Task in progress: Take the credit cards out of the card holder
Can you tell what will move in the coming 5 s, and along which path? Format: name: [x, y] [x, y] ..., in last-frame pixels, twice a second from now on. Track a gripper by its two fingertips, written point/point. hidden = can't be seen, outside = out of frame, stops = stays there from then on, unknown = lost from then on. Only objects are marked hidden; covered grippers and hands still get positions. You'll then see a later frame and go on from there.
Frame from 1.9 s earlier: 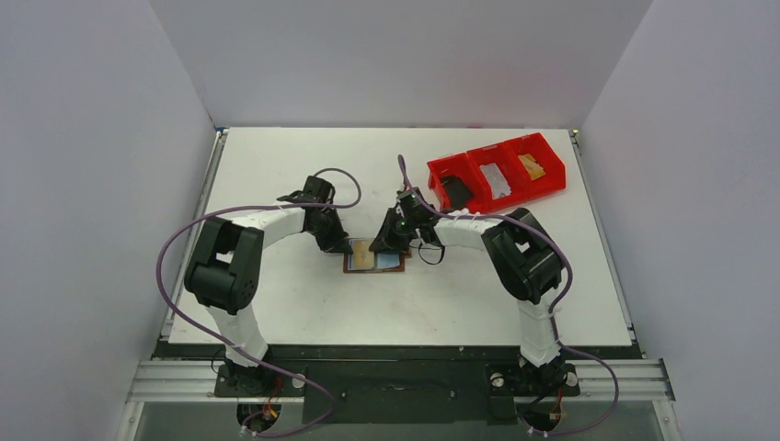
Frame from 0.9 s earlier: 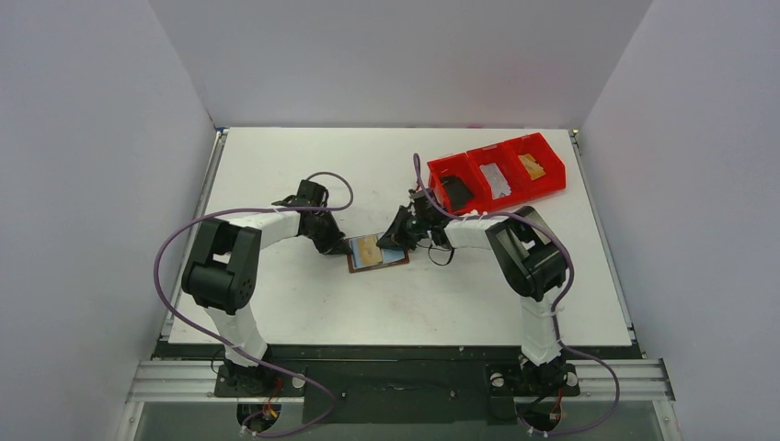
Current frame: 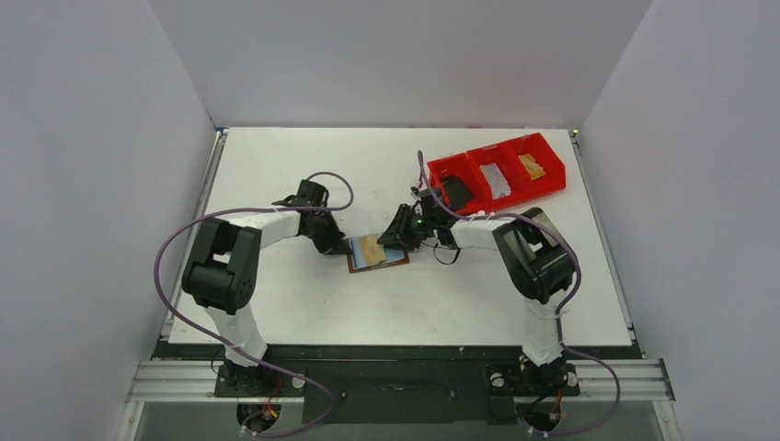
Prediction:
gold credit card: [373, 250] [367, 252] [368, 252] [374, 250] [374, 250] [372, 250] [371, 250] [371, 250] [376, 248] [386, 245] [393, 236]
robot's right gripper: [378, 243]/[381, 245] [371, 251]/[374, 253] [374, 251]/[374, 251] [384, 248]/[384, 248] [391, 248]/[391, 248] [395, 247]/[396, 248] [377, 247]/[381, 249] [373, 252]/[377, 253] [377, 252]/[377, 252] [392, 249]/[392, 249] [400, 242]/[400, 242]

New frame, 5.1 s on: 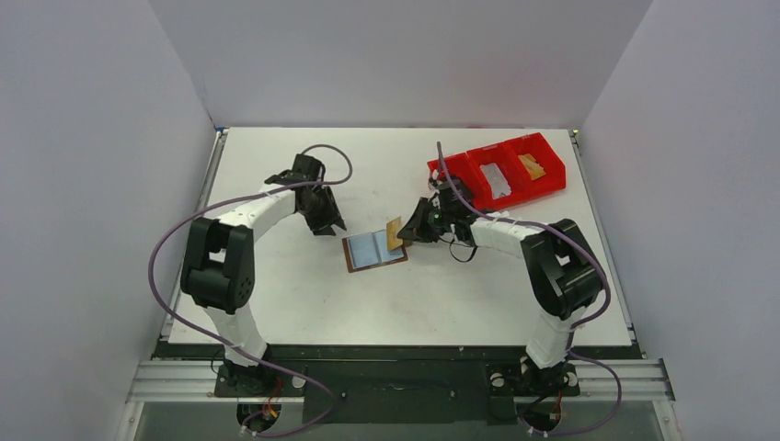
gold credit card: [395, 234] [378, 215] [370, 202] [370, 202] [370, 200] [388, 206] hidden hidden [533, 166] [533, 167] [534, 172]
robot's left gripper: [337, 232]/[344, 228] [357, 202]/[365, 196] [368, 198]/[370, 195] [371, 196]/[371, 196] [372, 193]/[372, 193] [366, 207]/[370, 201] [350, 223]/[358, 217] [349, 230]/[358, 225] [352, 230]/[362, 225] stops
robot's right gripper: [398, 236]/[398, 236] [384, 216]/[384, 216] [376, 203]/[376, 203] [371, 207]/[372, 209] [364, 207]/[364, 209] [381, 213]/[381, 213] [452, 184]/[452, 184] [530, 168]/[530, 168] [548, 159]/[548, 159] [541, 168]/[545, 170] [534, 160]/[545, 165]

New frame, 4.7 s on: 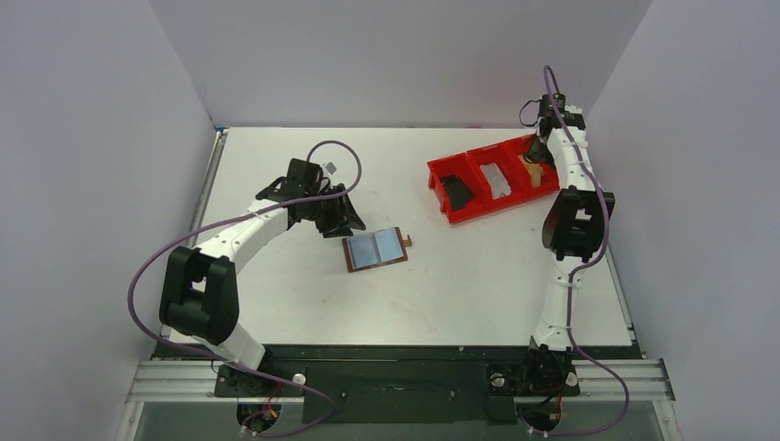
brown card holder with blue sleeves: [375, 250] [375, 250] [375, 250] [375, 250] [375, 250] [375, 250] [371, 251] [369, 251] [365, 261] stops
robot's left gripper: [355, 232]/[364, 227] [356, 232]/[365, 227] [352, 230]/[362, 226] [342, 247]/[352, 242] [322, 251]/[332, 245] [318, 251]/[328, 244] [319, 251]/[329, 244] [328, 255]/[337, 249] [341, 255]/[348, 251] [348, 259]/[354, 256] [355, 258]/[355, 258]
robot's right gripper: [537, 162]/[548, 167] [516, 158]/[528, 163] [453, 193]/[469, 197] [398, 225]/[413, 226] [360, 251]/[375, 249] [357, 254]/[372, 251] [363, 253]/[365, 253] [363, 253]/[363, 253] [360, 263]/[360, 263] stops

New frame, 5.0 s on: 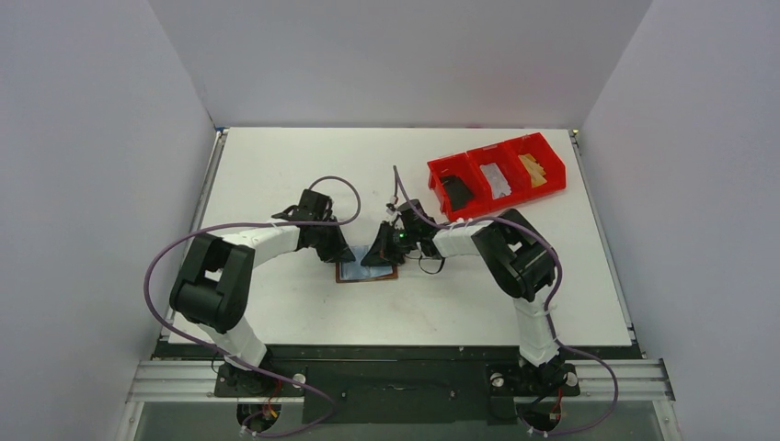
robot's left gripper: [355, 258]/[355, 258] [355, 258]/[355, 258] [358, 254]/[358, 254] [359, 254]/[359, 254] [365, 250]/[365, 250] [376, 250]/[376, 250] [379, 250]/[385, 247] [377, 251]/[390, 245] [358, 237]/[373, 230] [346, 252]/[346, 252] [343, 258]/[343, 258]
robot's right gripper: [362, 264]/[362, 264] [367, 253]/[375, 256] [395, 246]/[405, 247] [402, 256]/[403, 256] [399, 257]/[399, 257] [397, 256]/[397, 256] [397, 256]/[397, 256] [397, 256]/[397, 256] [396, 243]/[406, 244] [369, 241]/[377, 241] [365, 259]/[370, 259]

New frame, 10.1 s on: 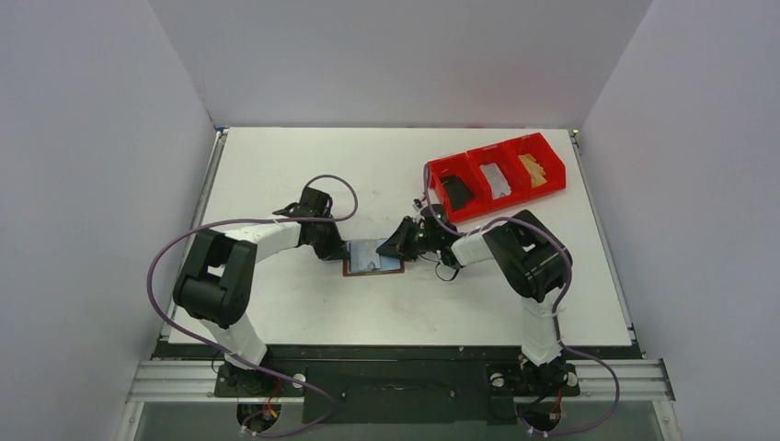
silver credit card: [368, 255] [377, 255] [380, 254] [383, 252] [384, 247] [382, 237] [379, 227] [379, 223] [380, 220] [386, 220] [442, 183]
robot's left gripper: [349, 257]/[349, 257] [349, 257]/[349, 257] [348, 257]/[348, 257] [341, 246]/[348, 243] [356, 241]/[367, 235] [368, 243]/[377, 235] [372, 238]/[379, 228] [379, 224]/[379, 224] [381, 220]/[381, 220] [379, 226]/[381, 220] [357, 232]/[366, 224]
robot's right gripper: [378, 251]/[378, 251] [387, 249]/[387, 249] [391, 249]/[391, 249] [393, 245]/[393, 245] [393, 241]/[393, 241] [391, 231]/[391, 231] [390, 221]/[390, 221] [389, 219]/[390, 222] [384, 216]/[385, 219] [388, 222]/[388, 222] [438, 186]/[438, 186]

